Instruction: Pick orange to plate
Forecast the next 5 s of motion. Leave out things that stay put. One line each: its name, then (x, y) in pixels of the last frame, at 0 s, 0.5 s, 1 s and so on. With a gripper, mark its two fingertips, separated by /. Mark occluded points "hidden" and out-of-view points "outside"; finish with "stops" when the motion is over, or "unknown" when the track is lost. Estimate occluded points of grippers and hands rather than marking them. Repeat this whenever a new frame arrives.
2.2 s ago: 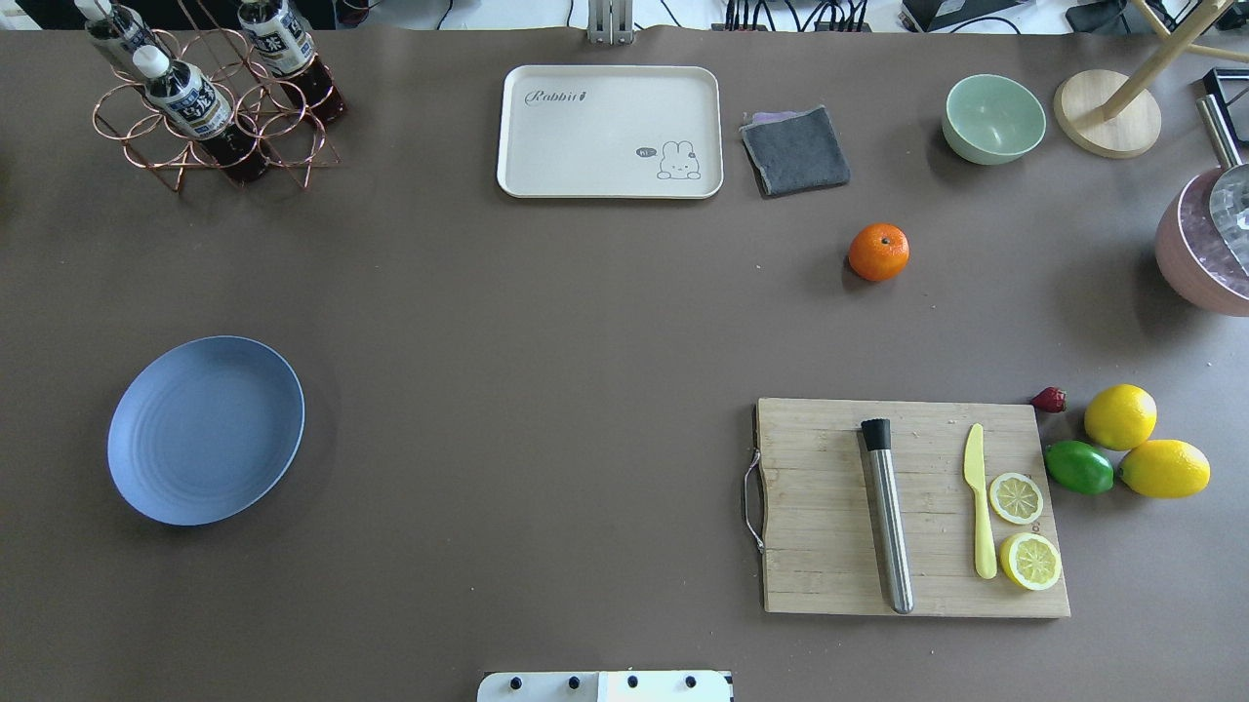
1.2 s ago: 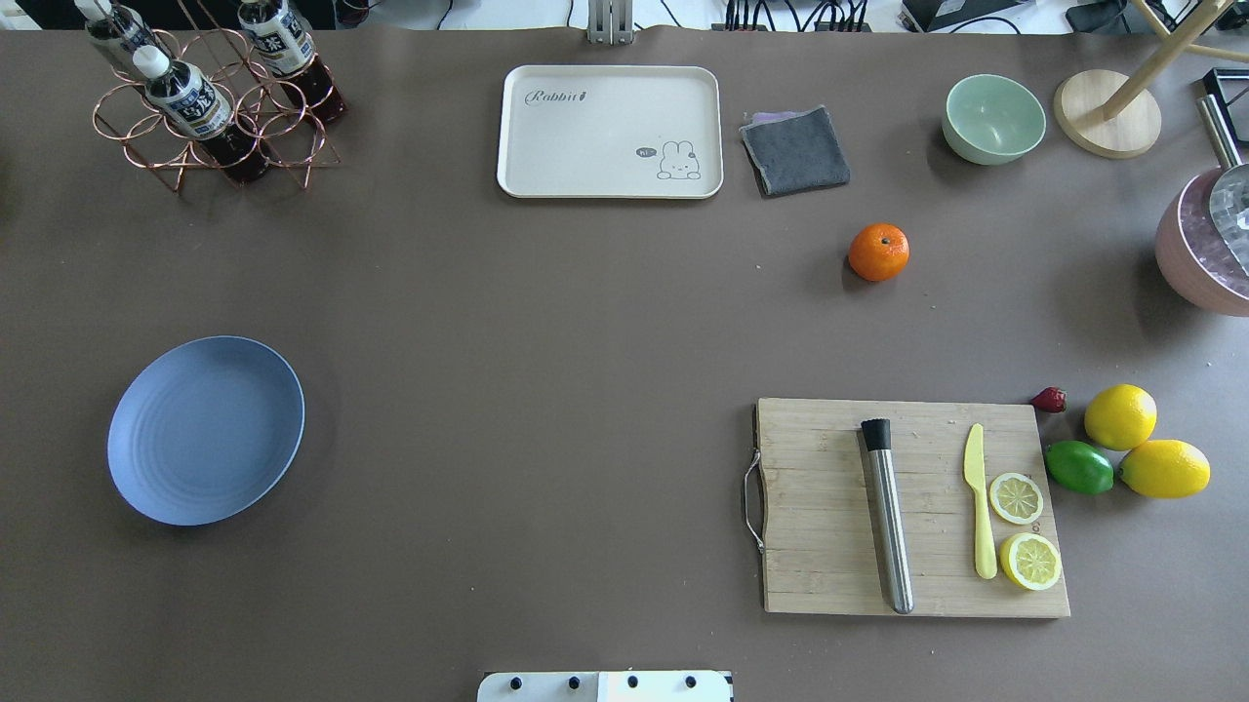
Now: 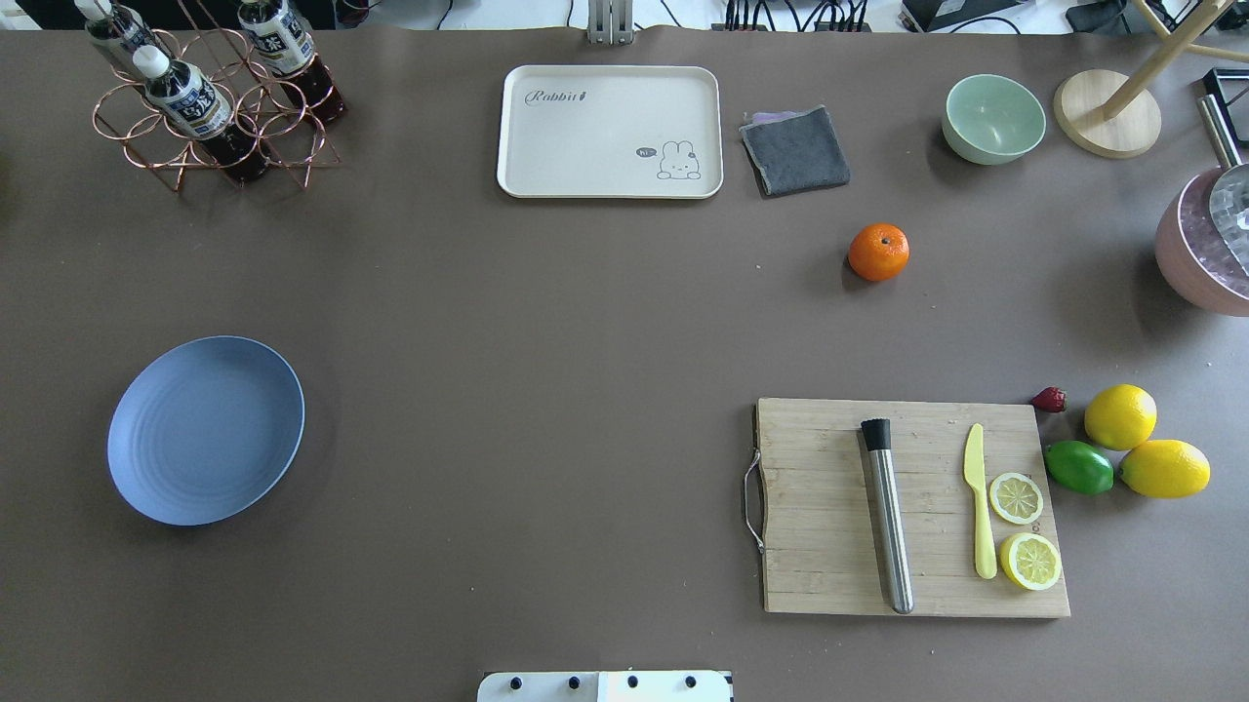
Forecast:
blue plate: (205, 429) (205, 429) (205, 429) (205, 429) (205, 429) (205, 429) (211, 432) (216, 432) (276, 359) (416, 299) (549, 311)
robot's left gripper: outside outside outside outside outside/(46, 367) (87, 390)/(132, 395) (126, 398)/(150, 402) (145, 407)/(146, 408) (181, 355)/(182, 355) (333, 283)/(335, 282) (489, 323)/(490, 322)
robot's right gripper: outside outside outside outside (1225, 246)/outside (1213, 246)/outside stops

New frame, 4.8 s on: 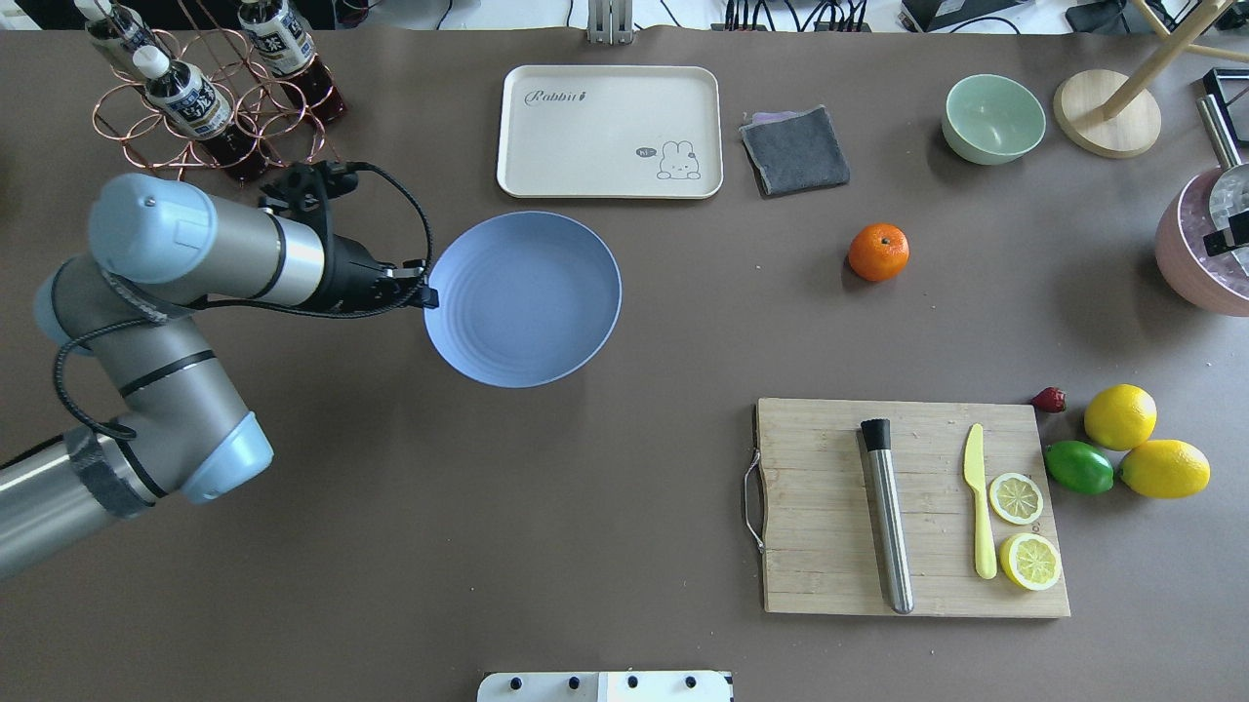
blue plate: (523, 298) (587, 329) stops
robot's left gripper: (435, 302)/(437, 302) (505, 332)/(506, 332) (497, 322)/(510, 320) (329, 254)/(388, 252) (11, 196)/(70, 209) outside outside outside stops
robot's right gripper: (1210, 247)/outside (1209, 246)/outside (1203, 243)/outside (1106, 221)/(1179, 219) (979, 218)/(1055, 220) (941, 239)/(1016, 238) (893, 246)/(965, 245) (850, 236)/(918, 235) (847, 245)/(912, 243) (842, 256)/(906, 253) (834, 252)/(886, 249)

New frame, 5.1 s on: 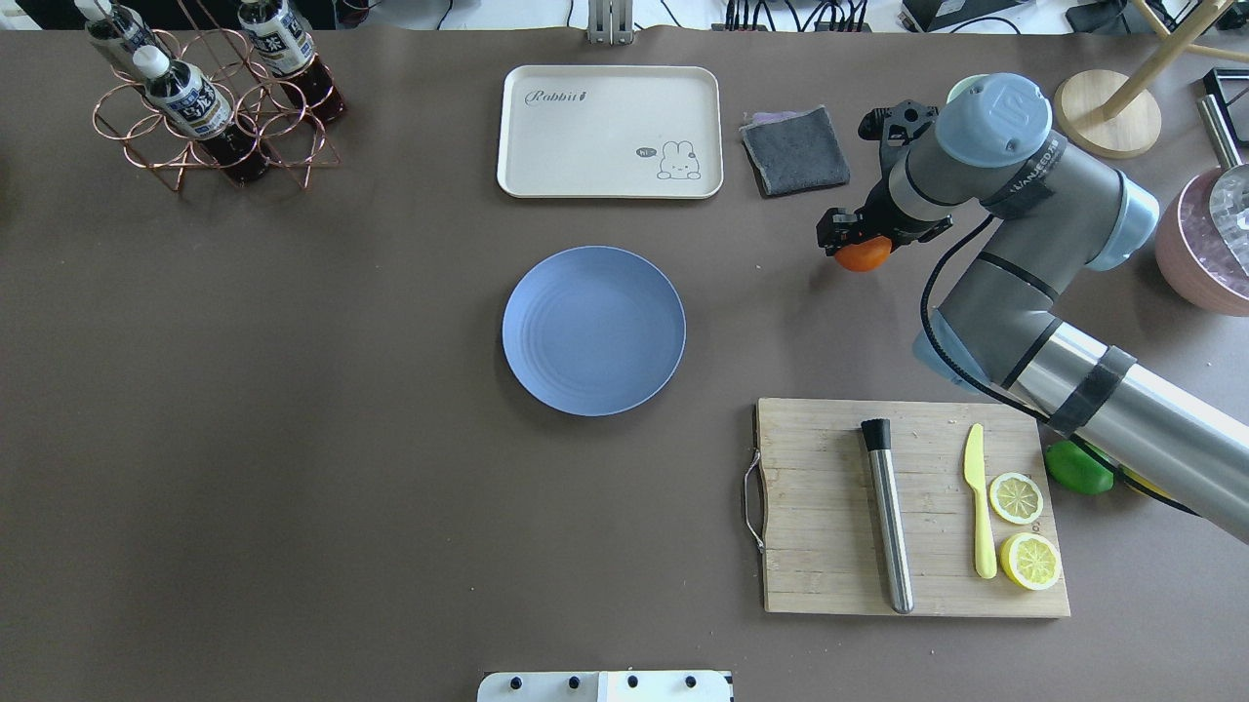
orange: (861, 242) (753, 243) (630, 292) (603, 335) stops
robot's right gripper: (828, 248)/(880, 246) (713, 241)/(769, 247) (599, 293)/(655, 303) (576, 333)/(631, 342) (571, 330)/(635, 340) (579, 277)/(650, 289) (757, 158)/(832, 159) (1073, 150)/(1145, 133) outside outside outside

